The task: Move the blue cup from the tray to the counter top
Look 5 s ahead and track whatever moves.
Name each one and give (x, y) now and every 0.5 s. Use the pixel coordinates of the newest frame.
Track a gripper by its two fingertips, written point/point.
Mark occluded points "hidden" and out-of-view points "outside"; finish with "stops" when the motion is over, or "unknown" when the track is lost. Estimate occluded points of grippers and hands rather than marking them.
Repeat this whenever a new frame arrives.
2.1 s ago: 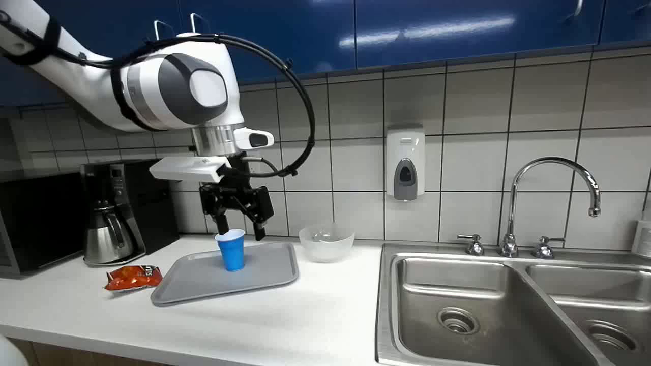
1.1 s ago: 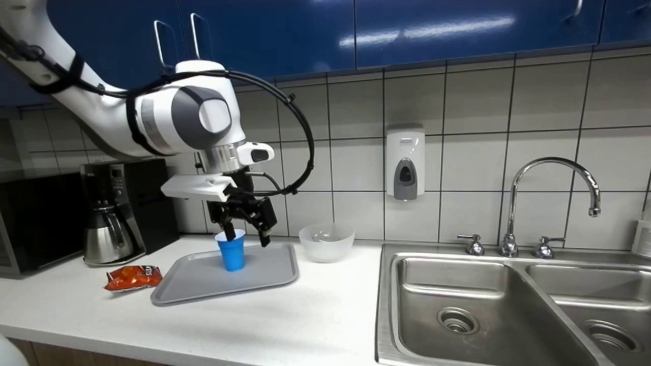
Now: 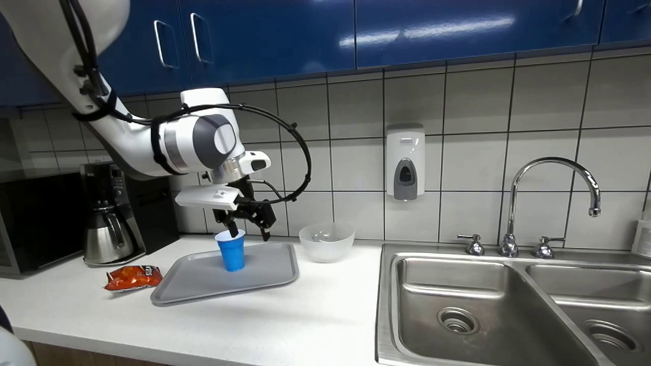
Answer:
gripper: (267, 238)/(236, 236) (261, 233)/(233, 231) (255, 232)/(229, 230) (252, 231)/(229, 229) (250, 236)/(229, 234) (249, 233)/(229, 231) (253, 243)/(233, 240) (253, 251)/(237, 249) (249, 252)/(244, 251) (246, 249)/(245, 249) (246, 238)/(245, 238)

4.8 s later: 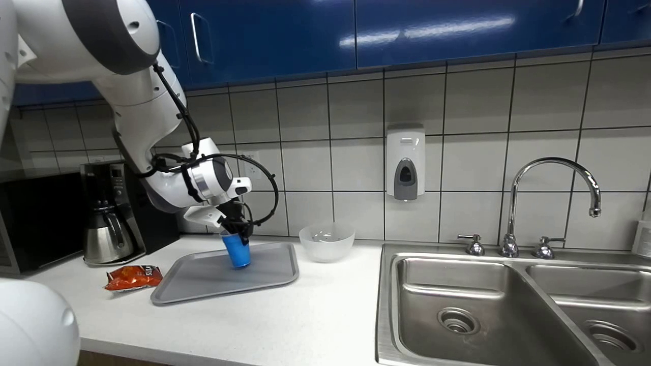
blue plastic cup: (237, 248) (236, 236) (239, 234) (242, 237) (247, 248) (252, 264) (255, 276) (257, 287) stops
gripper: (247, 244)/(246, 244) (246, 232)/(245, 232) (249, 230)/(248, 230) (253, 232)/(252, 232) (258, 241)/(256, 241) (263, 258)/(262, 257) (268, 274)/(267, 274) (270, 284)/(268, 283) (270, 284)/(269, 284) (275, 286)/(264, 283) (279, 281)/(258, 274)

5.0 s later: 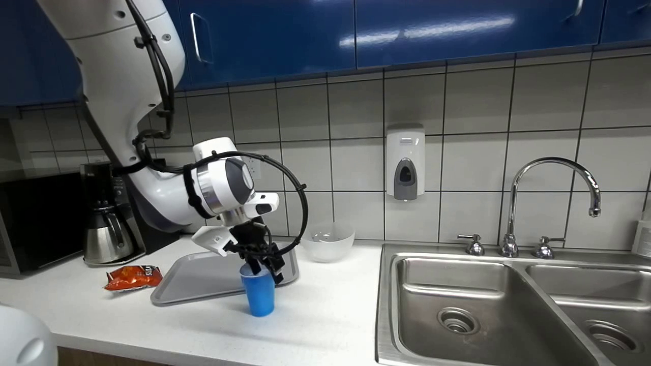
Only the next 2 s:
gripper: (279, 281)/(258, 274) (280, 268)/(258, 262) (272, 256)/(249, 250) (258, 247)/(234, 242) (252, 247)/(228, 241)

